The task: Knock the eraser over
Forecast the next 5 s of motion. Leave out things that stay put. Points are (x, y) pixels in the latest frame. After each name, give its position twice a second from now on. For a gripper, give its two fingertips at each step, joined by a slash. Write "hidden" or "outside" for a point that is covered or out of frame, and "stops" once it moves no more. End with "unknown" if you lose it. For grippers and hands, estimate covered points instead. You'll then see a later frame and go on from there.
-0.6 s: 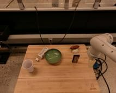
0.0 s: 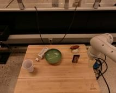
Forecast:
robot's right gripper: (89, 67)/(86, 54) (89, 67)/(86, 54) (89, 67)/(86, 54) (88, 67)/(84, 55) (87, 68)/(83, 55) (86, 68)/(82, 56) (84, 68)/(81, 57) (84, 67)/(80, 57) (81, 64)/(79, 59) (78, 62)/(78, 61) (77, 62)/(76, 62)

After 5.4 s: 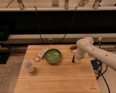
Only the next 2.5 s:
robot's right gripper: (76, 62)/(75, 62) (74, 63)/(74, 62) (73, 63)/(73, 63) (74, 61)/(74, 60) (75, 58)/(75, 57) (77, 55)/(76, 54)

